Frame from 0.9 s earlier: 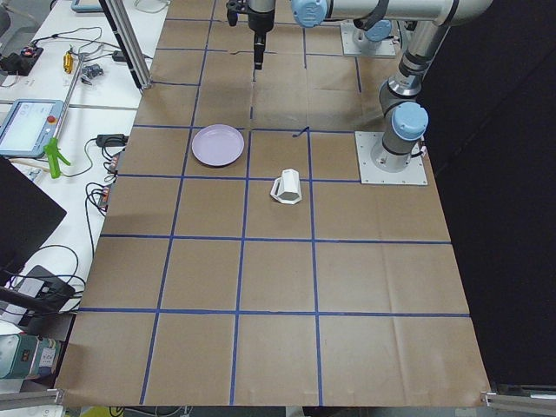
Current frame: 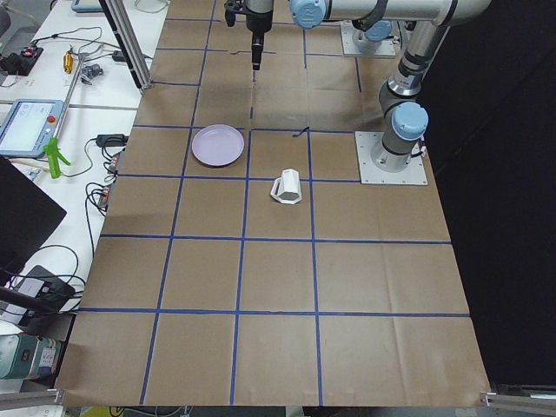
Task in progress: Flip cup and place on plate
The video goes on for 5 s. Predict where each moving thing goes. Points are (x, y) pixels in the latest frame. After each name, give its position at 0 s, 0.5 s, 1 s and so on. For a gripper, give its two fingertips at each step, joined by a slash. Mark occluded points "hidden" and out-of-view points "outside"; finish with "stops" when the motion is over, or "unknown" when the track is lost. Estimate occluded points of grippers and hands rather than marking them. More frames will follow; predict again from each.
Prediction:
white faceted cup: (287, 187) (287, 187) (287, 187) (287, 187) hidden hidden hidden (286, 187) (284, 188) (273, 174) (259, 153)
black two-finger gripper: (256, 70)/(256, 64) (256, 102)/(256, 96) (255, 134)/(256, 127) (255, 166)/(256, 158) (266, 186)/(268, 174) (278, 204)/(281, 189) (285, 203)/(286, 188) (287, 198)/(288, 186) (285, 194)/(286, 187) (275, 179)/(276, 175) (261, 161)/(261, 156)

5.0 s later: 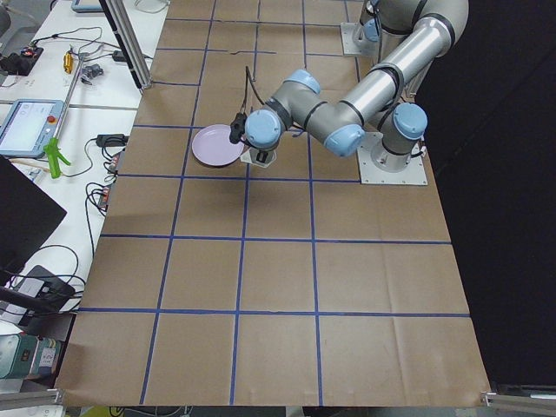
white faceted cup: (259, 153) (234, 130) (222, 126) (218, 135) stops
black two-finger gripper: (261, 161)/(261, 156) (238, 125)/(240, 123) (227, 119)/(230, 118) (223, 128)/(226, 126) (219, 134)/(227, 130) (219, 124)/(232, 114) (222, 110)/(237, 95) (236, 90)/(246, 79) (251, 71)/(255, 62) (260, 60)/(260, 54) (260, 64)/(260, 58)

